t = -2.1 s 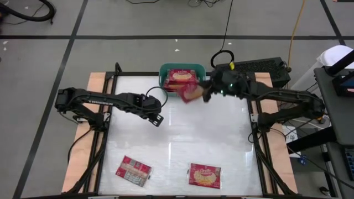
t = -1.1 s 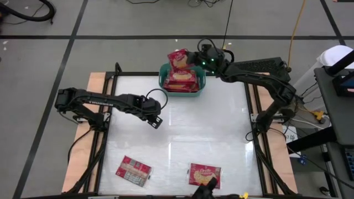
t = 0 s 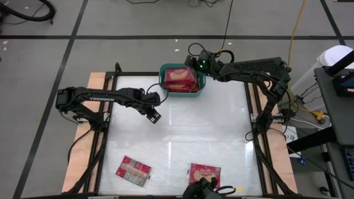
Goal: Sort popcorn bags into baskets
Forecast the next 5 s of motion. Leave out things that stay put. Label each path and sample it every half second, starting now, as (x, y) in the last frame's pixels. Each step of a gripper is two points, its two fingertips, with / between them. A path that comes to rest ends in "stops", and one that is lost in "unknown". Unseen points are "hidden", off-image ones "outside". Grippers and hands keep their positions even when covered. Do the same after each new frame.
red popcorn bag: (133, 171) (133, 171) (133, 171) (133, 171) (134, 171) (143, 165) (161, 124) (163, 101) (166, 83) (175, 81) (183, 71)
robot's left gripper: (150, 111)/(154, 115) (137, 127)/(140, 130) (125, 151)/(126, 160) (126, 154)/(123, 164) (128, 157)/(126, 161) (136, 153)/(136, 153) (148, 123)/(148, 123) (151, 94)/(151, 94) (150, 80)/(150, 80) (156, 78)/(157, 78) (143, 76)/(145, 77)
robot's right gripper: (188, 60)/(189, 61) (187, 59)/(190, 60) (191, 76)/(194, 74) (191, 83)/(194, 80) (190, 89)/(192, 86) (189, 88)/(192, 86) (186, 87)/(188, 85) (182, 93)/(185, 89) (179, 89)/(183, 81) (180, 82)/(181, 82) (193, 74)/(194, 73)

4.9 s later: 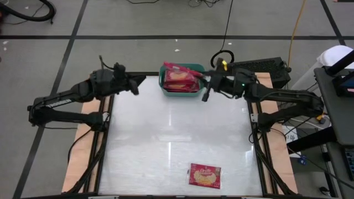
red popcorn bag: (183, 70) (181, 78) (191, 68) (191, 66) (187, 65) (185, 66) (187, 98) (185, 108) (183, 117) (182, 117) (182, 101)
robot's left gripper: (146, 76)/(147, 77) (145, 74)/(146, 72) (161, 73)/(162, 69) (183, 70)/(182, 65) (187, 63)/(187, 63) (182, 59)/(182, 59) (188, 100)/(188, 101) (185, 120)/(185, 120) (183, 122)/(183, 122) (183, 122)/(183, 122) (172, 108)/(176, 110)
robot's right gripper: (192, 74)/(192, 73) (190, 84)/(190, 83) (197, 70)/(197, 70) (195, 72)/(195, 72) (192, 77)/(193, 75) (197, 109)/(197, 103) (203, 95)/(203, 94) (198, 97)/(198, 98) (192, 111)/(191, 107) (189, 118)/(189, 116) (190, 102)/(190, 102)

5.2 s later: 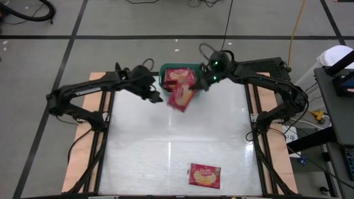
red popcorn bag: (183, 95) (180, 57) (180, 62) (181, 65) (183, 68) (184, 71) (184, 72) stops
red popcorn bag: (205, 176) (205, 176) (205, 176) (205, 176) (205, 176) (205, 176) (205, 176) (205, 176) (205, 177) (208, 178) (209, 162)
robot's left gripper: (158, 99)/(164, 102) (152, 93)/(156, 95) (152, 91)/(156, 93) (152, 89)/(156, 91) (152, 89)/(156, 91) (163, 101)/(166, 105) (186, 146)/(186, 154) (190, 155)/(191, 165) (195, 161)/(194, 171) (197, 166)/(197, 170) (199, 154)/(199, 154)
robot's right gripper: (189, 90)/(189, 90) (188, 56)/(188, 56) (185, 60)/(185, 60) (187, 65)/(187, 65) (187, 66)/(190, 68) (195, 68)/(199, 68) (217, 88)/(221, 85) (225, 97)/(227, 93) (222, 101)/(225, 98) (219, 103)/(221, 100) (217, 100)/(220, 97)

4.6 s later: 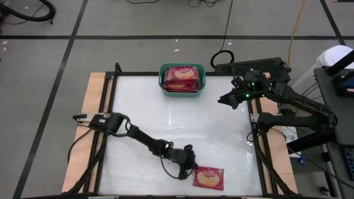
red popcorn bag: (209, 178) (210, 158) (202, 115) (195, 86) (188, 78) (181, 71) stops
robot's left gripper: (196, 166)/(196, 168) (199, 150)/(199, 150) (194, 112)/(194, 112) (180, 72)/(180, 72) (171, 63)/(171, 63) (171, 65)/(171, 65) (167, 58)/(169, 62) (168, 67)/(168, 67) (162, 93)/(162, 93) (156, 109)/(156, 109) (151, 115)/(151, 115)
robot's right gripper: (218, 101)/(220, 99) (217, 99)/(220, 97) (218, 91)/(221, 89) (217, 88)/(220, 86) (217, 86)/(220, 84) (217, 84)/(220, 82) (216, 80)/(219, 77) (216, 80)/(216, 80) (218, 83)/(218, 83) (212, 93)/(212, 93) (212, 99)/(212, 99)

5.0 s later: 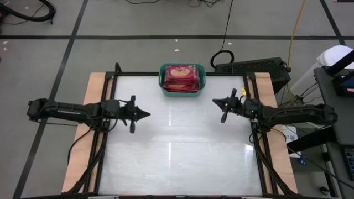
robot's left gripper: (151, 115)/(151, 115) (149, 122)/(149, 122) (145, 124)/(145, 124) (144, 121)/(144, 121) (140, 119)/(140, 119) (139, 115)/(139, 115) stops
robot's right gripper: (212, 99)/(212, 99) (211, 109)/(211, 109) (211, 119)/(211, 119) (214, 120)/(214, 120) (218, 121)/(218, 121) (221, 121)/(221, 121) (221, 118)/(221, 118) stops

